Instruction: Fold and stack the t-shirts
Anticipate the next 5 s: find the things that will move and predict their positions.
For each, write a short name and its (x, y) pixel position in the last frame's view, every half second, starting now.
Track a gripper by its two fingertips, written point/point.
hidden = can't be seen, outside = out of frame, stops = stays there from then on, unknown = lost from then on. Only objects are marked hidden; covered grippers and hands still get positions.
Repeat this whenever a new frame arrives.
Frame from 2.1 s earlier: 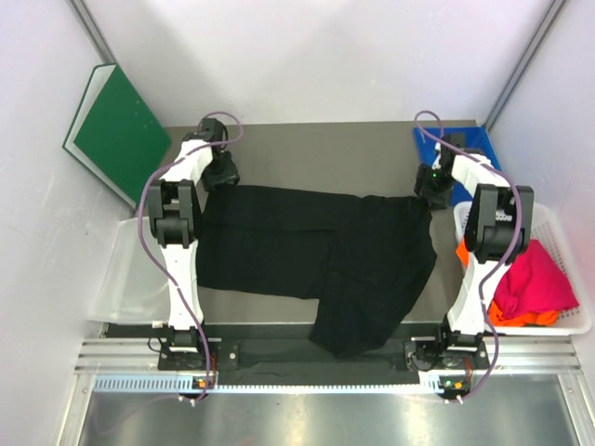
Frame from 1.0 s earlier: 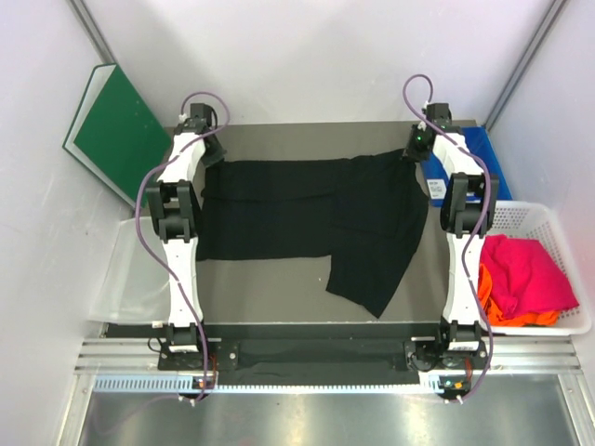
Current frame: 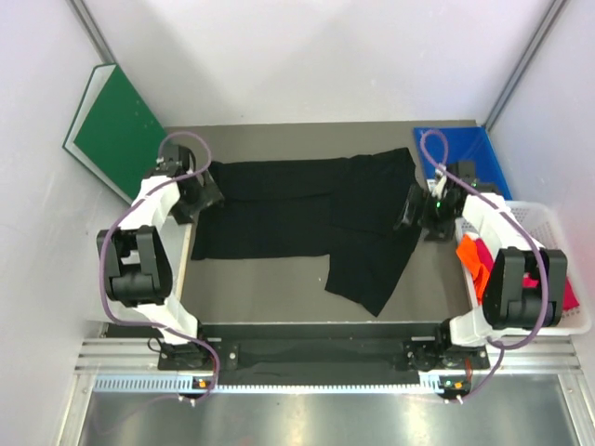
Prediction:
robot's left gripper: (195, 221)/(221, 205) (196, 247)/(222, 229) (197, 247)/(222, 230) (192, 248)/(215, 234) (190, 255)/(209, 245) (188, 256)/(210, 246) (188, 255)/(209, 245) (186, 252)/(208, 244) (187, 258)/(210, 248) (194, 269)/(215, 259) (213, 258)/(213, 258)
robot's right gripper: (397, 227)/(424, 239) (382, 279)/(408, 290) (374, 310)/(387, 314) (373, 285)/(373, 285) (374, 272)/(374, 272) (370, 284)/(393, 285) (368, 299)/(388, 300) (377, 302)/(377, 302) (379, 274)/(379, 274) (384, 273)/(384, 273) (386, 272)/(386, 272)

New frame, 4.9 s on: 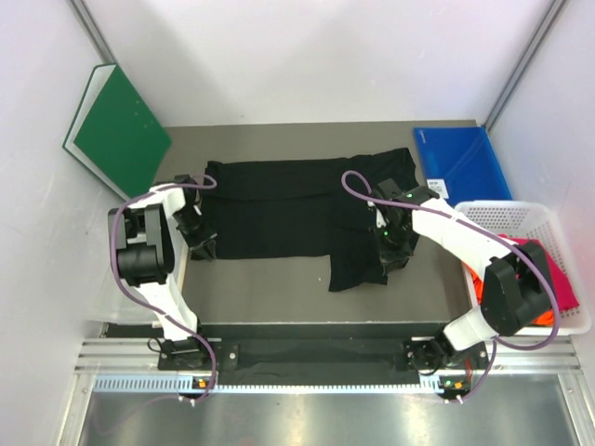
black t-shirt: (316, 216) (313, 210) (312, 209) (312, 209) (312, 209) (314, 202) (315, 195) stops
robot's left gripper: (211, 259)/(213, 258) (201, 236)/(201, 236) (193, 229)/(211, 220) (197, 255)/(214, 247) (209, 250)/(209, 250) (201, 219)/(201, 219) (208, 204)/(208, 204) (205, 201)/(229, 188) (201, 200)/(227, 188) (200, 208)/(227, 195) (201, 213)/(228, 199)
robot's right gripper: (386, 272)/(386, 272) (387, 254)/(387, 254) (398, 235)/(398, 235) (402, 234)/(402, 234) (401, 235)/(401, 235) (399, 223)/(399, 223) (397, 193)/(397, 193) (388, 174)/(388, 174) (379, 158)/(406, 163) (371, 184)/(393, 195) (359, 198)/(374, 212)

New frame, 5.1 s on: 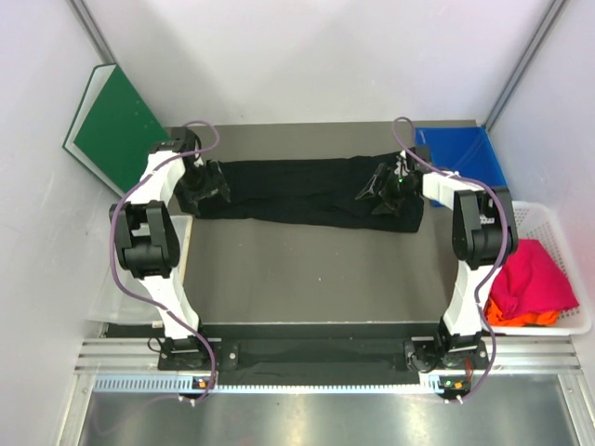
black t-shirt: (314, 192) (314, 192) (313, 191) (312, 190) (312, 190) (312, 190) (311, 190) (308, 191) (305, 195) (309, 217) (319, 233)
robot's left gripper: (201, 214)/(228, 200) (200, 215)/(227, 202) (198, 212)/(226, 199) (196, 205)/(224, 193) (201, 186)/(227, 175) (202, 184)/(227, 173) (201, 185)/(225, 174) (214, 179)/(214, 179) (221, 215)/(221, 215) (239, 270)/(239, 270) (267, 307)/(267, 307)
robot's right gripper: (358, 199)/(372, 212) (360, 198)/(360, 198) (357, 155)/(357, 155) (353, 152)/(372, 168) (384, 191)/(400, 215) (384, 209)/(396, 236) (378, 208)/(390, 233) (385, 218)/(385, 219) (382, 188)/(383, 189) (374, 179)/(375, 180) (353, 155)/(360, 159)

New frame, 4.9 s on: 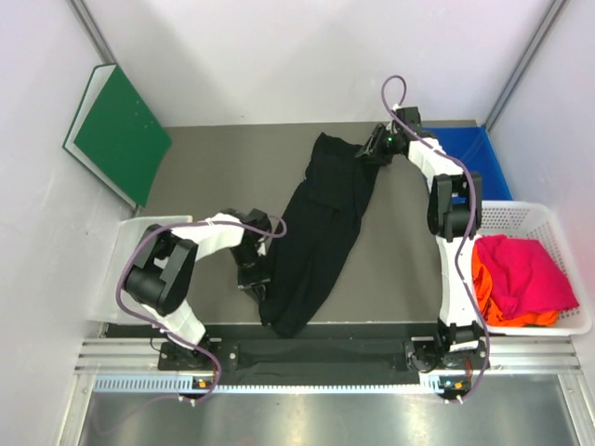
robot's left gripper: (264, 305)/(264, 305) (248, 275)/(282, 275) (273, 206)/(304, 207) (268, 202)/(294, 199) (288, 206)/(289, 206) (286, 206)/(286, 206) (268, 211)/(294, 201) (275, 246)/(303, 241) (271, 285)/(301, 283) (273, 291)/(303, 289) (270, 291)/(300, 288)
robot's right gripper: (356, 157)/(363, 162) (351, 168)/(370, 177) (371, 187)/(392, 199) (369, 190)/(388, 201) (371, 181)/(373, 182) (357, 157)/(358, 157) (359, 155)/(378, 164) (367, 203)/(387, 211) (347, 279)/(359, 282) (339, 300)/(352, 302) (339, 309)/(339, 309)

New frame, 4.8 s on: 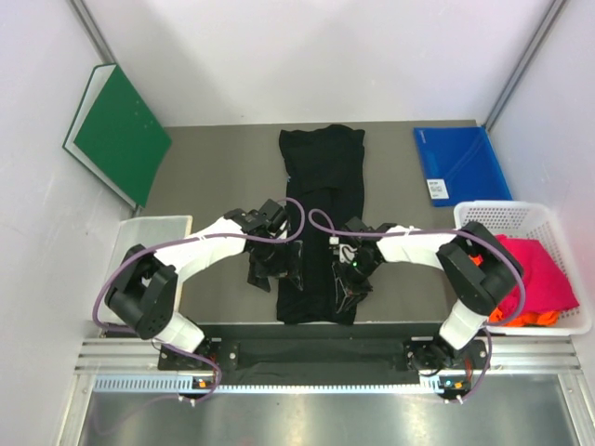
black t-shirt: (322, 223) (322, 223) (322, 223) (322, 223) (322, 223) (322, 223) (322, 223) (322, 218) (323, 201) (323, 190) (323, 189)
robot's left gripper: (271, 290)/(301, 288) (268, 291)/(299, 289) (266, 284)/(298, 283) (262, 287)/(294, 284) (268, 316)/(295, 308) (278, 314)/(298, 306) (284, 311)/(294, 307) (292, 292)/(292, 292) (298, 256)/(298, 256) (297, 220)/(299, 220) (279, 195)/(305, 184)
robot's right gripper: (339, 310)/(341, 310) (339, 294)/(339, 294) (326, 295)/(327, 295) (336, 269)/(360, 268) (361, 314)/(384, 326) (352, 306)/(370, 319) (344, 307)/(346, 308) (348, 300)/(348, 300) (346, 254)/(346, 254) (345, 219)/(345, 219) (351, 186)/(372, 197)

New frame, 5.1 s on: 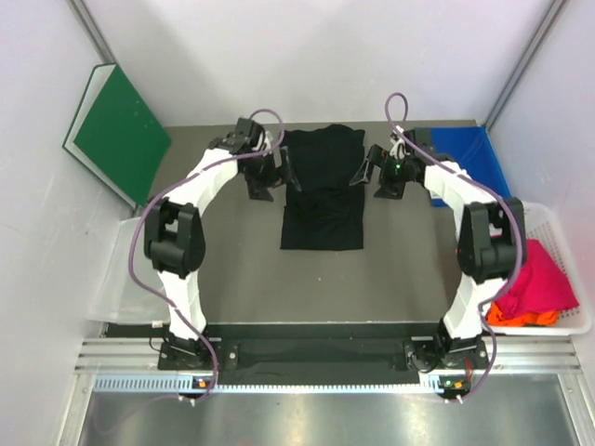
black t-shirt: (323, 189) (323, 189) (323, 189) (323, 186) (326, 196) (328, 204) (329, 198) (330, 193) stops
robot's left gripper: (275, 200)/(300, 190) (268, 250)/(290, 239) (286, 247)/(296, 242) (293, 235)/(293, 235) (282, 245)/(282, 245) (285, 223)/(285, 223) (298, 188)/(298, 188) (301, 173)/(301, 173) (276, 168)/(297, 155) (270, 217)/(292, 203) (289, 209)/(311, 196)
robot's right gripper: (351, 184)/(373, 195) (358, 246)/(380, 258) (345, 238)/(359, 248) (351, 239)/(351, 239) (357, 252)/(357, 252) (362, 247)/(362, 247) (361, 202)/(361, 202) (358, 182)/(358, 182) (354, 152)/(374, 165) (362, 183)/(385, 194) (366, 195)/(389, 208)

